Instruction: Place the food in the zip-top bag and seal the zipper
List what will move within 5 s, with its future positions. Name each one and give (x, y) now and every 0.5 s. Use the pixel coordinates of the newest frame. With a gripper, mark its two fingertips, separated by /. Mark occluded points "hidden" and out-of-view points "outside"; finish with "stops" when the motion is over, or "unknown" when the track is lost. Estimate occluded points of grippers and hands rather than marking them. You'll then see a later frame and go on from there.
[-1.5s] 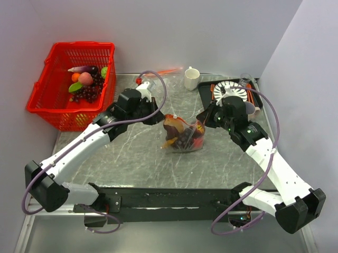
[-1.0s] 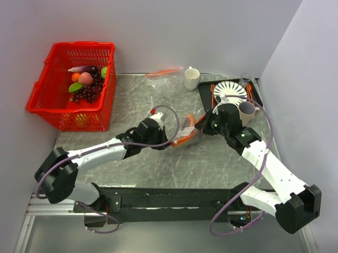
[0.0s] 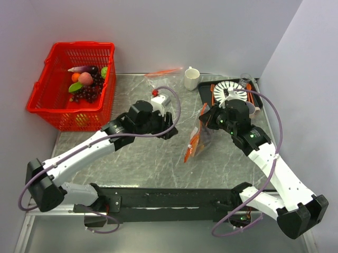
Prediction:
zip-top bag filled with food: (199, 137) (198, 137) (196, 137) (195, 137) (194, 136) (191, 137) (190, 137) (192, 135) (194, 131) (197, 125) (195, 122)
robot's left gripper: (170, 128)/(178, 132) (180, 138)/(185, 142) (183, 146)/(188, 149) (181, 144)/(188, 148) (188, 143)/(189, 144) (186, 141)/(187, 142) (185, 139)/(186, 140) (185, 137)/(186, 138) (184, 137)/(185, 138) (176, 155)/(177, 155) (173, 150)/(179, 154)
robot's right gripper: (200, 117)/(200, 117) (199, 117)/(199, 117) (199, 117)/(199, 117) (199, 117)/(199, 117) (198, 117)/(198, 117) (200, 116)/(200, 116) (203, 114)/(203, 114) (205, 109)/(205, 109) (207, 107)/(207, 107) (220, 93)/(220, 93) (211, 103)/(211, 103)

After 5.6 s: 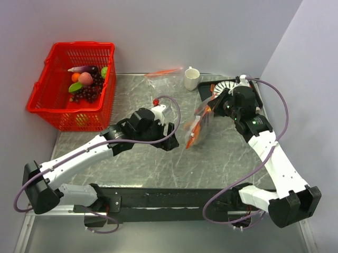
zip-top bag filled with food: (200, 123) (204, 124) (201, 124) (200, 123) (201, 123) (207, 125) (207, 123) (200, 126) (194, 120) (180, 122) (163, 135)
robot's left gripper: (166, 139)/(179, 144) (174, 140)/(184, 145) (185, 143)/(192, 147) (189, 145)/(196, 149) (193, 144)/(193, 144) (179, 134)/(189, 139) (196, 147)/(198, 148) (179, 127)/(179, 127) (170, 101)/(170, 101) (159, 90)/(172, 89) (137, 95)/(153, 95)
robot's right gripper: (209, 103)/(209, 103) (207, 103)/(207, 103) (208, 103)/(208, 103) (208, 103)/(208, 103) (210, 103)/(210, 103) (216, 103)/(216, 103) (216, 104)/(216, 104) (220, 107)/(220, 107) (211, 103)/(211, 103) (211, 83)/(223, 92) (211, 95)/(227, 101)

